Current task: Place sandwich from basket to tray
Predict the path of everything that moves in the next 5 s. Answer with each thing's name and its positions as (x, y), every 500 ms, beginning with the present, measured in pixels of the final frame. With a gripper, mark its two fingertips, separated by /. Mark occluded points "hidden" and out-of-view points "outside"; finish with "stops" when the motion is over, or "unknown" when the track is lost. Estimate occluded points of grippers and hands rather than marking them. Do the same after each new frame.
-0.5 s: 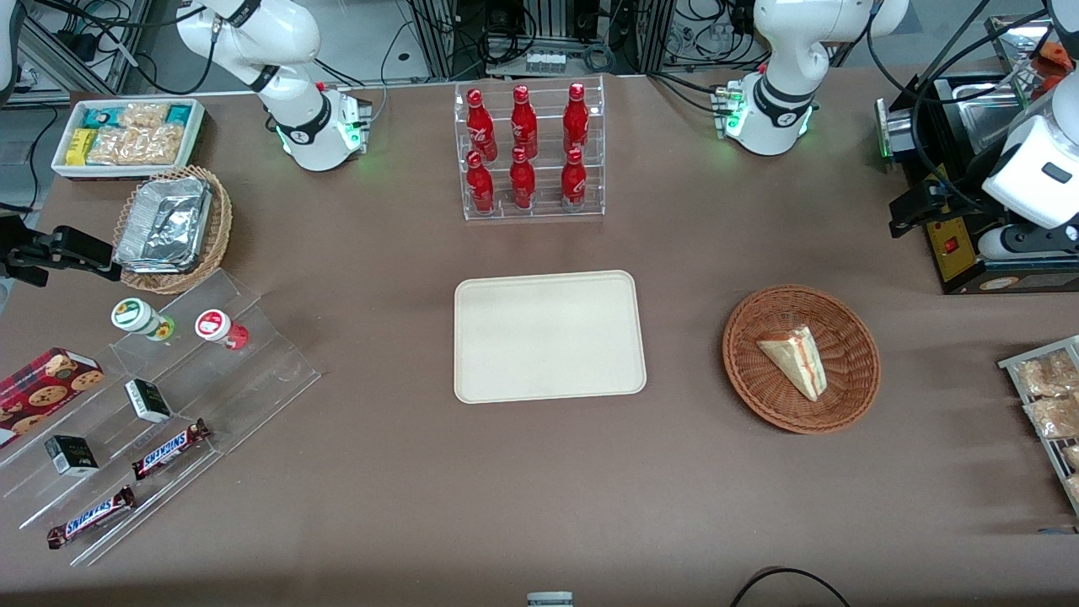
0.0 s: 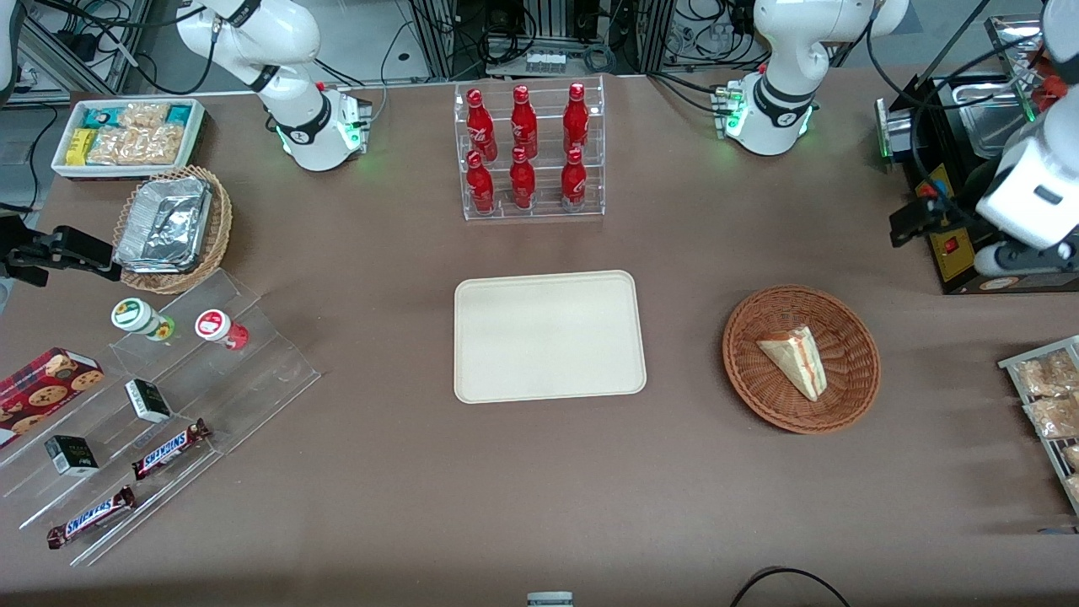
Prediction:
wrapped triangular sandwich: (796, 359) (796, 359) (796, 359) (796, 362) (796, 363) (795, 362) (783, 357) (738, 344) (625, 339) (565, 329) (556, 330)
gripper: (896, 243)/(966, 236) (847, 321)/(903, 305) (817, 346)/(857, 319) (794, 352)/(831, 328) (784, 357)/(820, 333) (781, 353)/(797, 342) (791, 339)/(799, 334) (735, 320)/(743, 317) (618, 305)/(627, 304) (563, 297)/(571, 297) (551, 308)/(558, 308)

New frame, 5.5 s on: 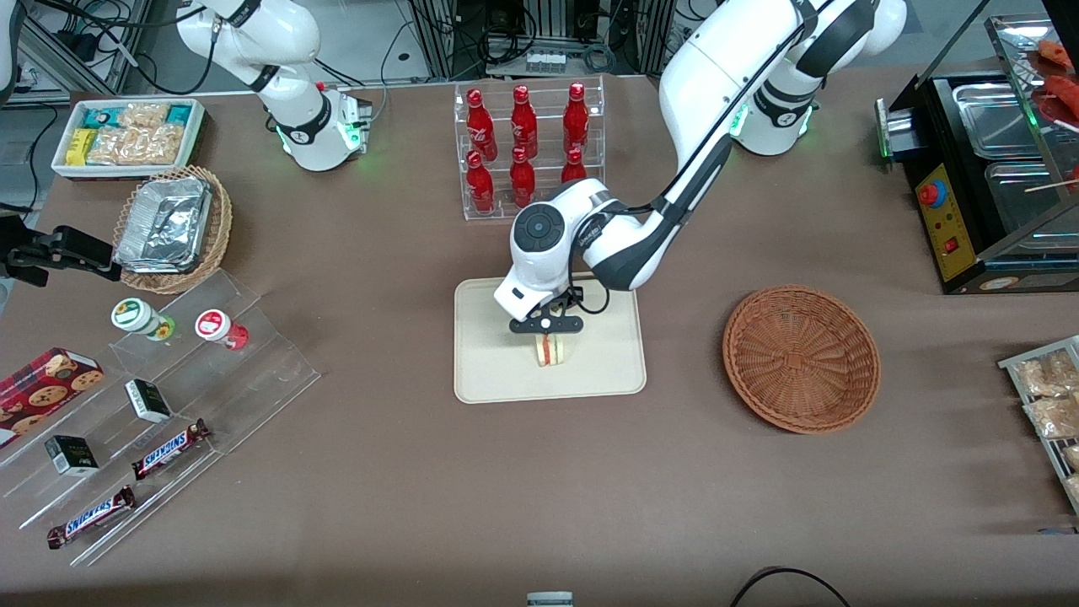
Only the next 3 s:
gripper: (544, 312)/(553, 312) (528, 319)/(569, 316) (584, 318)/(637, 307) (679, 293)/(740, 280) (777, 268)/(844, 257) (847, 238)/(918, 232) (875, 226)/(945, 221)

